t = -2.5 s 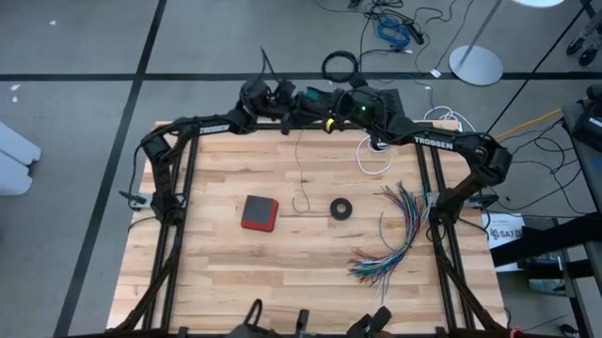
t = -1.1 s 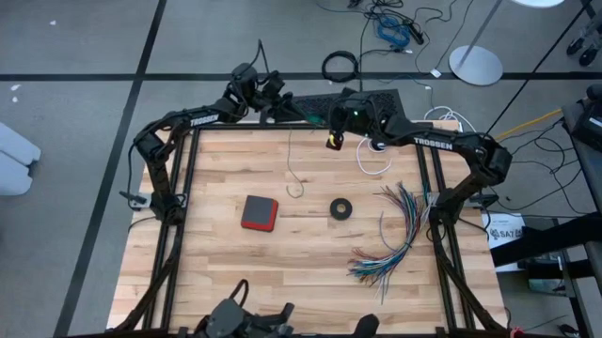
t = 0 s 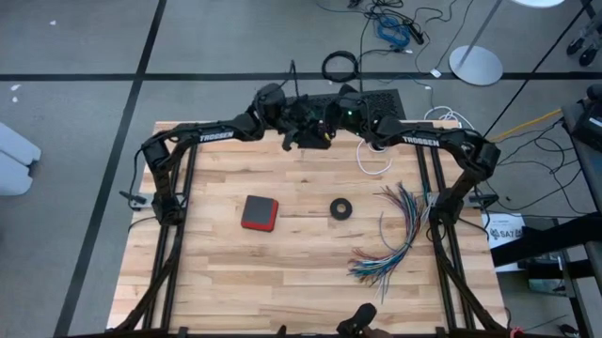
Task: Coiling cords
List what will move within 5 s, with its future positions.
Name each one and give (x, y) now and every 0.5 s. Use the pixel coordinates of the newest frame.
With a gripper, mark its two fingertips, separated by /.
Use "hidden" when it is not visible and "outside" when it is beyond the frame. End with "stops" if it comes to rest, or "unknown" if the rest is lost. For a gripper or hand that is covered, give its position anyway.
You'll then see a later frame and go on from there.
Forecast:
spool of green wire: (315, 121) (314, 118) (312, 109) (309, 98) (305, 87) (303, 94) (309, 105) (315, 108) (318, 111) (315, 126) (312, 135)
robot's left gripper: (330, 145)/(327, 147) (332, 146)/(329, 149) (339, 165)/(336, 169) (345, 192)/(343, 199) (345, 196)/(344, 204) (336, 181)/(337, 188) (328, 177)/(328, 184) (319, 161)/(321, 167) (329, 151)/(331, 157) (330, 142)/(332, 148) (316, 136)/(318, 142)
robot's right gripper: (319, 107)/(319, 107) (318, 110)/(318, 110) (321, 100)/(321, 100) (322, 81)/(322, 81) (315, 81)/(315, 81) (311, 91)/(311, 91) (317, 102)/(317, 102) (327, 102)/(327, 102) (328, 104)/(328, 104) (323, 117)/(323, 117) (319, 130)/(319, 130)

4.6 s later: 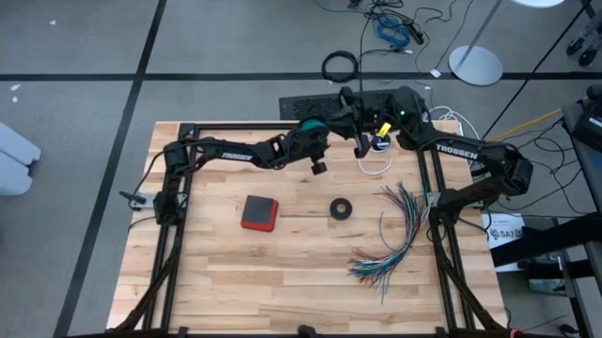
spool of green wire: (314, 129) (311, 137) (318, 121) (326, 112) (339, 118) (350, 129) (359, 148) (367, 166) (369, 172) (360, 160) (343, 140)
robot's left gripper: (328, 139)/(330, 145) (314, 137)/(315, 143) (295, 140)/(296, 146) (286, 138)/(287, 143) (272, 127)/(274, 132) (264, 124)/(267, 128) (263, 124)/(266, 128) (263, 124)/(265, 128) (267, 124)/(270, 127) (326, 136)/(326, 140) (344, 148)/(342, 153)
robot's right gripper: (322, 121)/(322, 121) (319, 129)/(319, 129) (326, 115)/(326, 115) (335, 106)/(335, 106) (347, 113)/(347, 113) (358, 119)/(358, 119) (367, 131)/(367, 131) (374, 156)/(374, 156) (377, 167)/(377, 167) (369, 156)/(369, 156) (355, 131)/(355, 131)

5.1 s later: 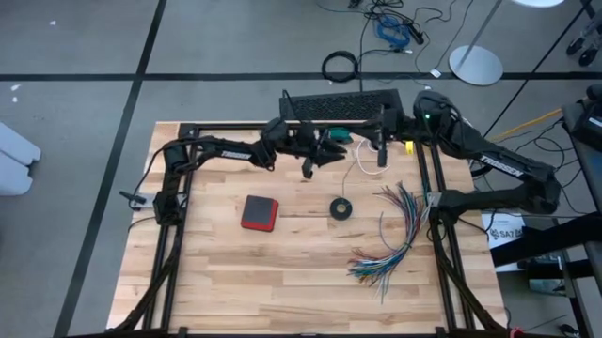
robot's left gripper: (346, 151)/(344, 157) (345, 147)/(340, 157) (343, 150)/(337, 161) (340, 142)/(334, 152) (332, 130)/(326, 140) (335, 135)/(331, 146) (342, 143)/(338, 156) (345, 149)/(340, 160) (343, 152)/(339, 162) (339, 154)/(337, 163) (337, 153)/(337, 154)

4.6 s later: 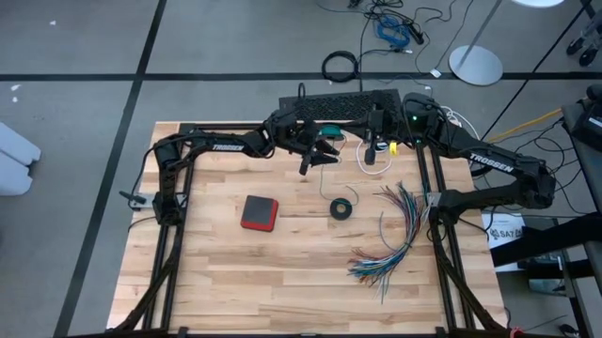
spool of green wire: (330, 132) (332, 134) (338, 138) (336, 134) (330, 120) (324, 107) (318, 98) (312, 94) (308, 97) (308, 105) (313, 110)
robot's left gripper: (339, 153)/(337, 161) (336, 151)/(336, 152) (326, 137)/(326, 137) (324, 140)/(324, 140) (329, 132)/(330, 132) (334, 127)/(335, 129) (338, 115)/(340, 118) (337, 121)/(338, 124) (335, 121)/(337, 124) (329, 121)/(329, 123) (326, 125)/(327, 126)
robot's right gripper: (341, 126)/(341, 126) (342, 128)/(342, 128) (350, 133)/(350, 133) (343, 132)/(343, 132) (331, 121)/(331, 121) (326, 109)/(326, 109) (329, 97)/(329, 97) (324, 91)/(324, 91) (320, 95)/(320, 95) (321, 104)/(321, 104) (337, 123)/(337, 123)

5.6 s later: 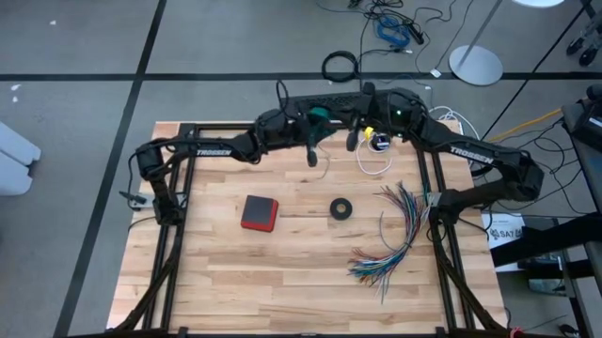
spool of green wire: (318, 115) (315, 116) (315, 121) (317, 130) (320, 139) (327, 153) (329, 163) (331, 172) (330, 173) (328, 172) (325, 170)
robot's left gripper: (335, 129)/(335, 129) (329, 128)/(329, 129) (327, 131)/(327, 132) (323, 138)/(324, 141) (320, 149)/(321, 153) (314, 154)/(315, 158) (314, 164)/(315, 167) (309, 162)/(309, 165) (299, 162)/(300, 167) (278, 156)/(279, 169) (287, 148)/(286, 161)
robot's right gripper: (331, 112)/(331, 112) (327, 111)/(327, 111) (326, 116)/(326, 116) (329, 125)/(329, 125) (328, 135)/(328, 135) (333, 151)/(333, 151) (336, 160)/(336, 160) (337, 171)/(337, 171) (336, 172)/(336, 172) (332, 170)/(332, 170) (331, 169)/(331, 169)

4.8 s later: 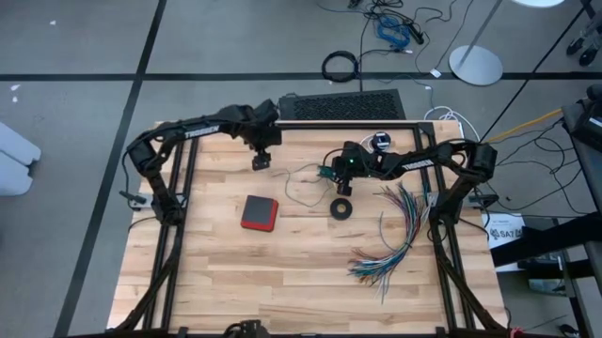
spool of green wire: (326, 172) (324, 168) (325, 158) (330, 144) (334, 133) stops
robot's left gripper: (268, 147)/(269, 161) (314, 157)/(313, 171) (312, 150)/(313, 164) (315, 147)/(315, 161) (330, 144)/(330, 156) (339, 149)/(337, 161) (339, 154)/(338, 163) (337, 156)/(337, 158) (329, 146)/(329, 146) (327, 142)/(327, 142) (336, 141)/(336, 141)
robot's right gripper: (331, 170)/(331, 170) (329, 168)/(329, 168) (329, 155)/(329, 155) (334, 139)/(334, 139) (335, 133)/(335, 133) (335, 132)/(335, 132) (335, 132)/(335, 132) (335, 132)/(335, 132) (341, 136)/(341, 136) (349, 136)/(349, 136) (344, 131)/(344, 131)

